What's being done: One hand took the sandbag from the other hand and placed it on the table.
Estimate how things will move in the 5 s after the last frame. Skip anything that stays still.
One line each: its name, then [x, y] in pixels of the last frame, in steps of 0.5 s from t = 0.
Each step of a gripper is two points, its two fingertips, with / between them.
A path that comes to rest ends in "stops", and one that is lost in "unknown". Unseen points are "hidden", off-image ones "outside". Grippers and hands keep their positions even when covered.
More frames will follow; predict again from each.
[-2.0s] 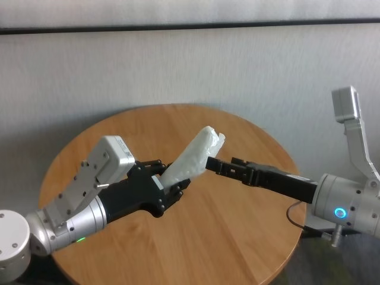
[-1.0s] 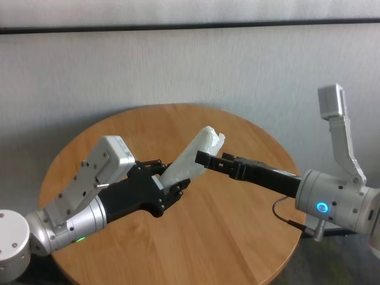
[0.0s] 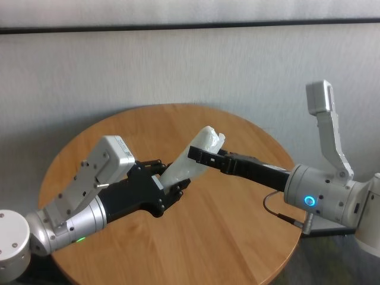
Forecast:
robot's right gripper: [190, 145]/[214, 148] [188, 143]/[212, 145] [189, 142]/[213, 144] [191, 142]/[210, 144] [194, 142]/[208, 144] stops

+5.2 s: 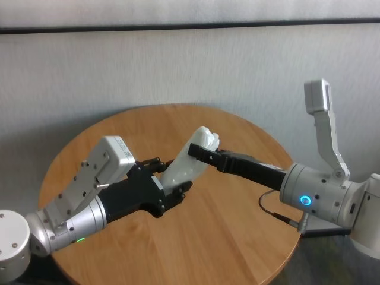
white sandbag: [189, 161] [191, 162] [199, 155] [204, 151] [206, 149] [207, 149] [210, 147] [212, 147] [213, 150] [221, 157] [234, 170]
robot's left gripper: [181, 154]/[194, 173] [177, 148]/[198, 179] [174, 146]/[200, 182] [174, 145]/[200, 182] [174, 145]/[200, 182] [171, 144]/[197, 179] [157, 135]/[186, 168] [139, 130]/[170, 158] [124, 133]/[156, 158] [120, 135]/[152, 158] [120, 135]/[153, 158]
robot's right gripper: [192, 142]/[206, 144] [195, 140]/[209, 142] [203, 134]/[217, 137] [208, 130]/[222, 133] [210, 129]/[224, 132] [211, 128]/[225, 131] [214, 127]/[228, 130] [216, 126]/[230, 130] [217, 130]/[231, 132] [221, 138]/[237, 140] [232, 151]/[248, 152]

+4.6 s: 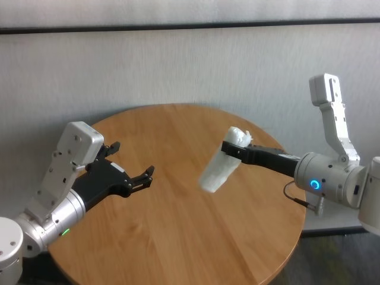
white sandbag: [224, 159] [239, 174] [251, 183] [256, 188] [256, 189] [253, 187] [250, 189] [247, 189] stops
robot's right gripper: [224, 142]/[240, 143] [235, 155]/[252, 156] [246, 165]/[263, 165] [249, 170]/[267, 169] [249, 171]/[267, 170] [247, 171]/[269, 169] [244, 171]/[273, 169] [240, 169]/[271, 166] [220, 162]/[251, 156] [194, 155]/[225, 145] [183, 152]/[215, 142]

